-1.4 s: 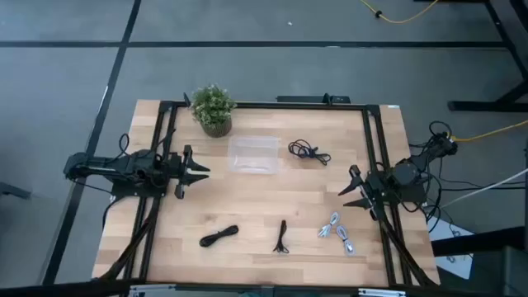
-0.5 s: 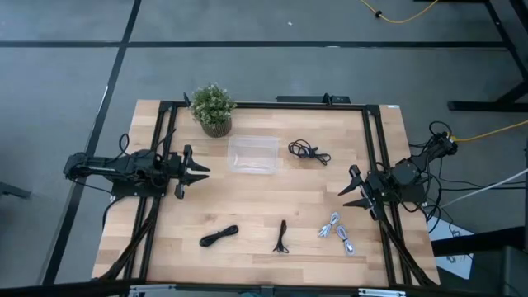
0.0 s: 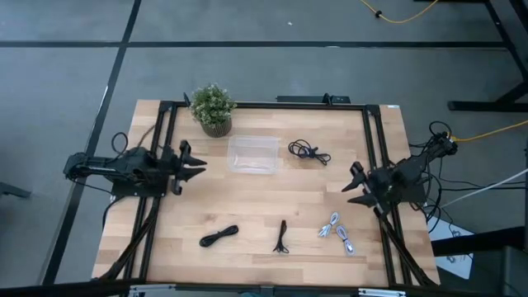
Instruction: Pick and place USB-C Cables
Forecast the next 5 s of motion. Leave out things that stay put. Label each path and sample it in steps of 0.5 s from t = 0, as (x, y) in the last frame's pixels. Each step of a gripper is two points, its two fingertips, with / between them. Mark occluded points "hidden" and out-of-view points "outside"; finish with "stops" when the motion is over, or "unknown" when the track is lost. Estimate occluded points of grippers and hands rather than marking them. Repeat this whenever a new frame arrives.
robot's left gripper: (207, 164)/(206, 169) (182, 144)/(180, 149) (173, 126)/(172, 131) (197, 105)/(199, 111) (225, 117)/(227, 123) (244, 137)/(245, 143) (235, 160)/(235, 165) (233, 173)/(233, 178) (230, 182)/(230, 187) (228, 193)/(227, 198) (229, 196)/(230, 201)
robot's right gripper: (348, 200)/(343, 191) (377, 179)/(371, 169) (400, 155)/(397, 143) (371, 115)/(376, 105) (353, 130)/(358, 120) (334, 151)/(338, 143) (320, 159)/(324, 152) (311, 154)/(314, 147) (319, 169)/(323, 164) (325, 184)/(329, 178) (325, 199)/(329, 193)

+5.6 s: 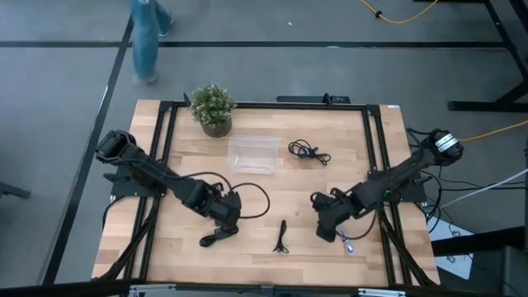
thick black bundled cable: (219, 236) (219, 236) hidden (219, 236) hidden hidden hidden hidden hidden (247, 153) (247, 153)
robot's left gripper: (230, 213)/(231, 218) (229, 221)/(229, 226) (221, 235)/(222, 240) (221, 232)/(223, 237) (226, 223)/(228, 227) (235, 217)/(235, 219) (251, 202)/(251, 204) (253, 158)/(253, 160) (251, 148)/(251, 152) (257, 159)/(258, 163) (242, 191)/(242, 197)
robot's right gripper: (318, 223)/(321, 216) (324, 236)/(325, 227) (325, 240)/(326, 231) (326, 242)/(327, 234) (326, 242)/(327, 234) (328, 244)/(329, 235) (329, 245)/(329, 236) (325, 239)/(325, 231) (325, 240)/(325, 231) (314, 235)/(314, 226) (320, 230)/(321, 221)

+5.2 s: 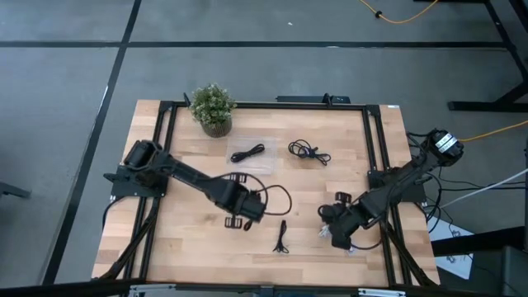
white bundled cable: (328, 225) (328, 225) hidden (302, 207) (283, 184) (261, 155) (251, 151) (250, 164) stops
pale lavender bundled cable: (345, 239) hidden hidden (348, 252) stops
robot's left gripper: (242, 196)/(241, 202) (242, 197)/(241, 203) (243, 198)/(243, 203) (243, 198)/(242, 204) (221, 197)/(221, 202) (224, 202)/(224, 207) (225, 195)/(226, 200) (226, 197)/(226, 202) (232, 189)/(234, 194) (249, 183)/(252, 188) (256, 196)/(259, 202)
robot's right gripper: (330, 229)/(331, 220) (331, 230)/(331, 221) (328, 230)/(328, 223) (306, 218)/(306, 216) (286, 180)/(286, 178) (259, 149)/(259, 148) (250, 151)/(251, 147) (283, 162)/(286, 156) (339, 194)/(343, 187) (347, 226)/(352, 221) (344, 246)/(349, 241)

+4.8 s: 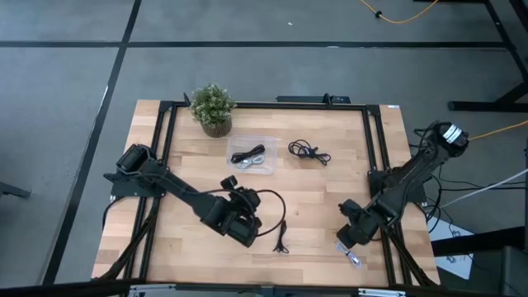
pale lavender bundled cable: (348, 253) (348, 253) hidden (333, 220) (312, 172) (271, 151) (261, 152) (251, 155) stops
robot's left gripper: (254, 190)/(257, 195) (261, 205)/(264, 210) (261, 207)/(263, 212) (260, 208)/(263, 213) (257, 217)/(259, 223) (239, 237)/(239, 243) (233, 241)/(233, 247) (234, 238)/(234, 244) (235, 237)/(235, 243) (251, 221)/(251, 227) (308, 181)/(309, 188)
robot's right gripper: (346, 236)/(351, 231) (351, 257)/(356, 251) (351, 253)/(356, 248) (333, 224)/(333, 223) (308, 169)/(308, 168) (265, 148)/(266, 147) (253, 151)/(253, 151) (253, 153)/(254, 147) (312, 160)/(313, 153) (343, 168)/(346, 162) (354, 185)/(358, 181)

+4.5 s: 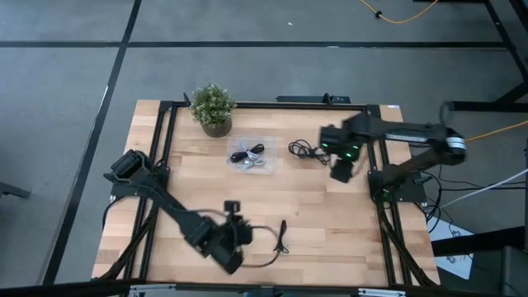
thin black bundled cable: (281, 238) (281, 238) (281, 238) (281, 238) (281, 238) (281, 238) (281, 238) (280, 239) (275, 243) stops
robot's left gripper: (251, 221)/(251, 227) (308, 181)/(309, 188) (299, 197)/(302, 202) (281, 201)/(285, 205) (279, 220)/(284, 223) (279, 229)/(283, 231) (281, 234)/(285, 236) (274, 239)/(278, 241) (267, 242)/(269, 243) (271, 229)/(271, 229) (285, 228)/(285, 229)
robot's right gripper: (343, 168)/(346, 162) (354, 185)/(358, 181) (354, 187)/(357, 182) (353, 182)/(356, 177) (351, 174)/(355, 168) (351, 173)/(354, 167) stops

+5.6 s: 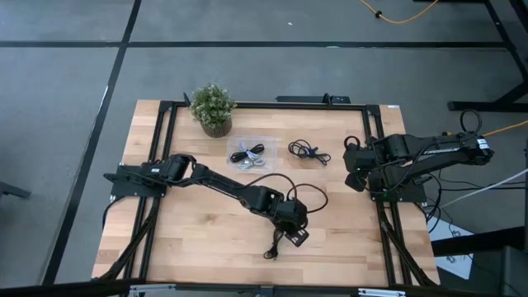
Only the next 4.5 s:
robot's left gripper: (294, 234)/(298, 237) (301, 265)/(304, 268) (295, 248)/(299, 253) (270, 240)/(275, 243) (272, 241)/(277, 244) (274, 244)/(278, 247) (274, 247)/(278, 250) (273, 251)/(277, 254) (272, 240)/(275, 244) (267, 236)/(270, 241)
robot's right gripper: (351, 169)/(354, 163) (351, 169)/(354, 163) (352, 169)/(354, 163) (355, 173)/(358, 167) (348, 181)/(350, 174) (354, 198)/(353, 192) (353, 190)/(353, 184) stops

